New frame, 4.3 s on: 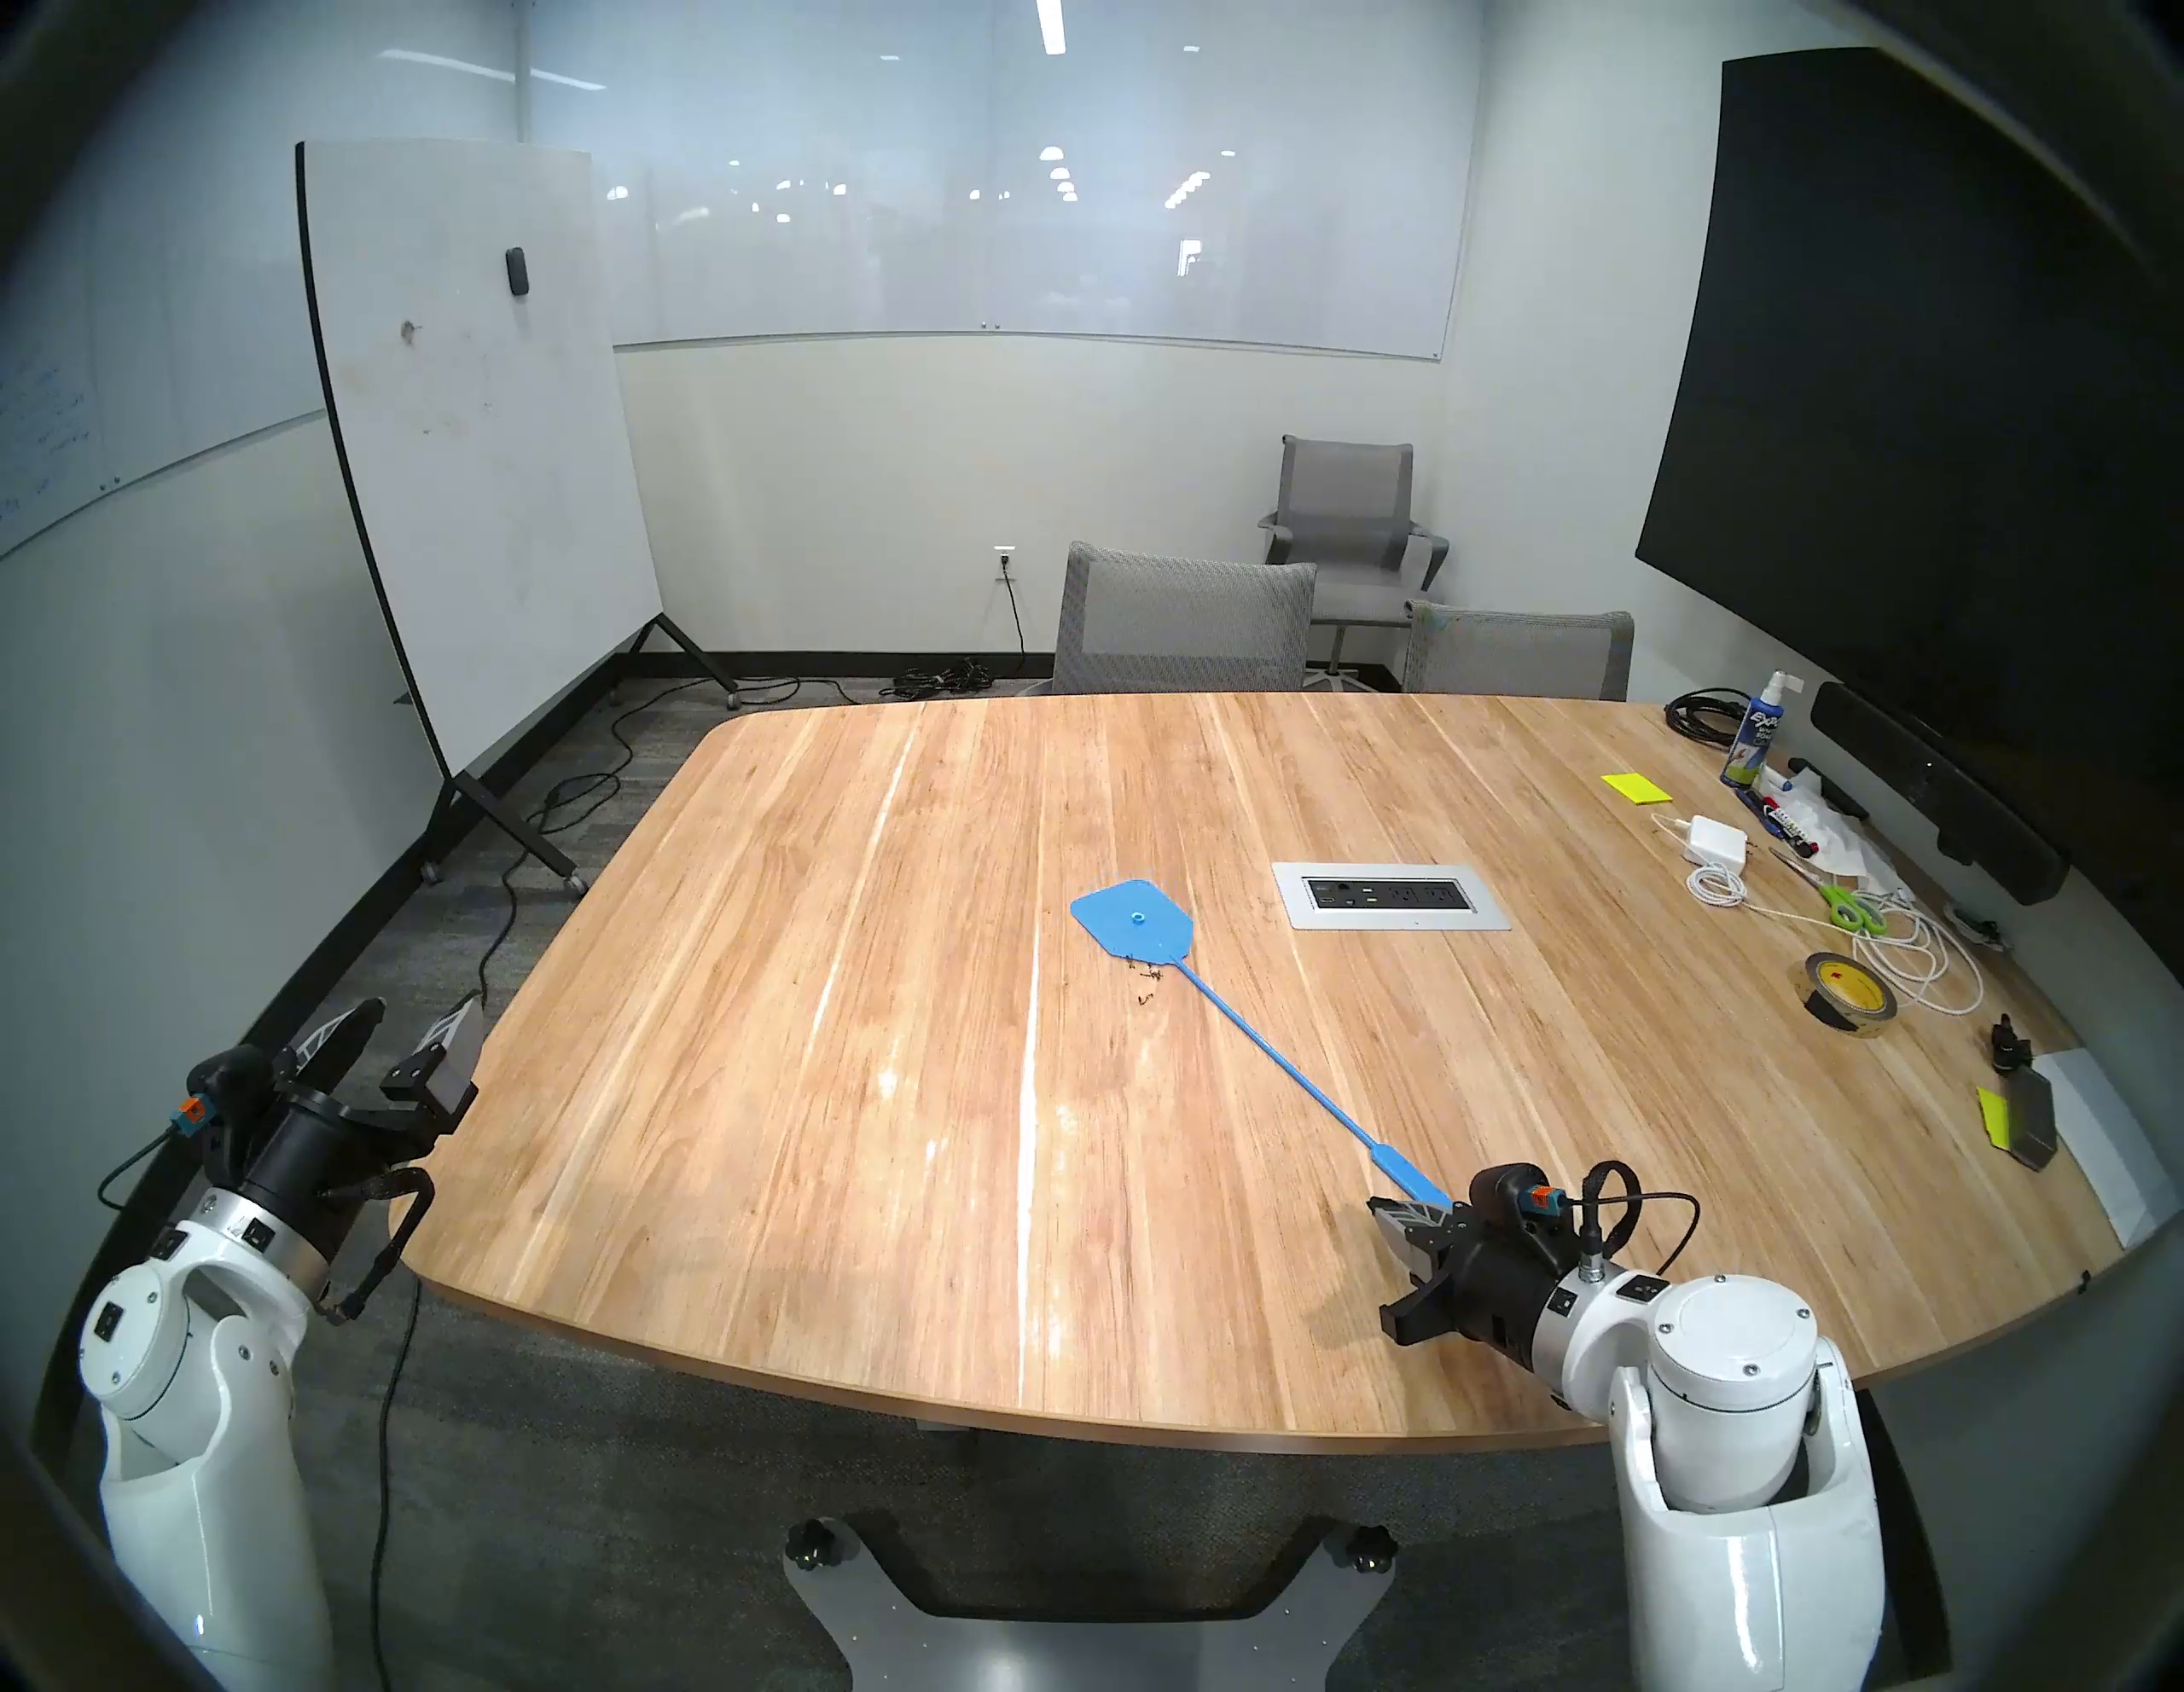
right gripper: (1368, 1204)/(1406, 1197) (1379, 1208)/(1432, 1187) (1389, 1211)/(1458, 1177) (1399, 1214)/(1484, 1167) (1396, 1226)/(1473, 1175) (1394, 1224)/(1465, 1171) (1396, 1223)/(1463, 1168) (1397, 1229)/(1462, 1173) (1416, 1218)/(1433, 1194) (1430, 1201)/(1450, 1187) (1454, 1214)/(1471, 1201)

